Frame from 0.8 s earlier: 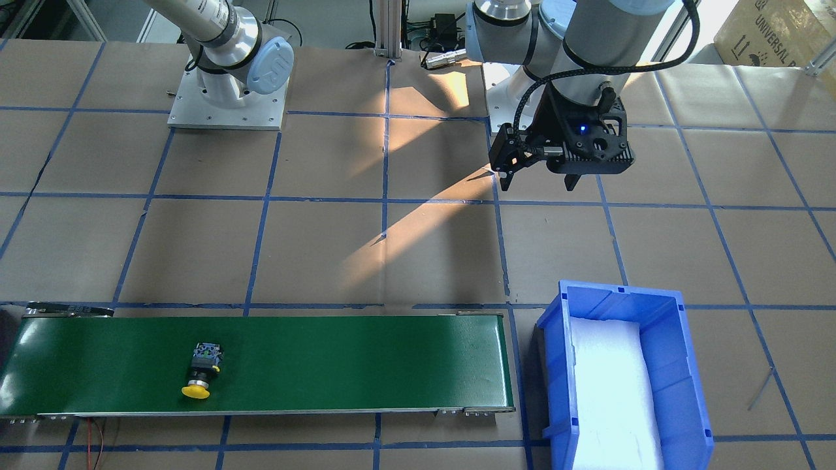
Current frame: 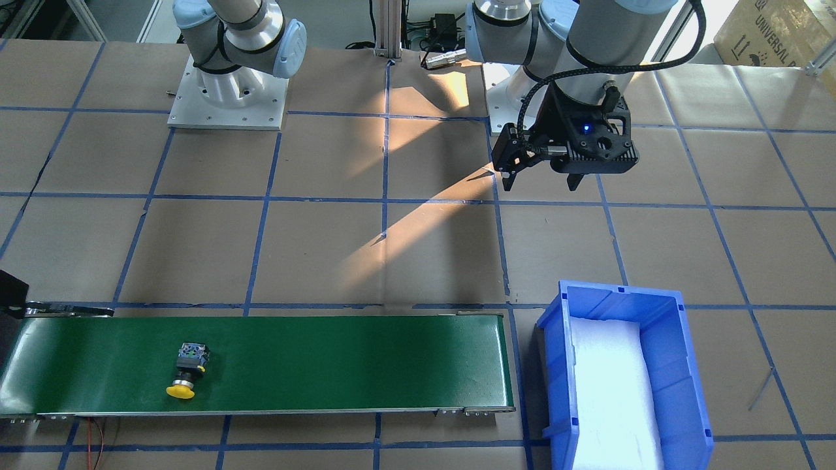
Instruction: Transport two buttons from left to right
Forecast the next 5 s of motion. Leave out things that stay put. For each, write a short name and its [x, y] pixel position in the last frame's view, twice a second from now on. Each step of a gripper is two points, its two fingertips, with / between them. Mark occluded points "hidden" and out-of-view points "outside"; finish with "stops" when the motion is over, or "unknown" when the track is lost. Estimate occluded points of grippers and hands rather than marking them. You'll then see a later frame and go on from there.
yellow-capped push button: [188, 369] [179, 370] [170, 371] [160, 372] [150, 373] [144, 373] hidden hidden hidden hidden hidden
robot's right gripper: [16, 311]/outside [100, 346]/[31, 347] [153, 367]/[88, 365] [186, 365]/[126, 362] [186, 361]/[132, 357] [157, 364]/[130, 362] [99, 359]/[71, 359] outside outside outside outside

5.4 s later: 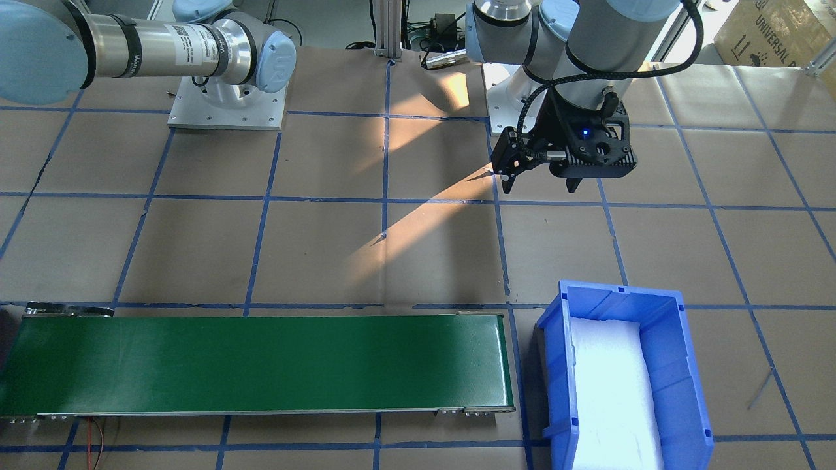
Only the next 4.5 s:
robot's left gripper: [565, 189]/[507, 189] [565, 189]/[507, 189] [565, 188]/[507, 188] [566, 187]/[508, 188] [567, 186]/[508, 187] [571, 180]/[511, 181] [577, 173]/[517, 175] stops
robot's right gripper: outside outside outside outside [48, 227]/outside [149, 236]/[70, 237] [203, 203]/[130, 200] [208, 201]/[136, 198] stops

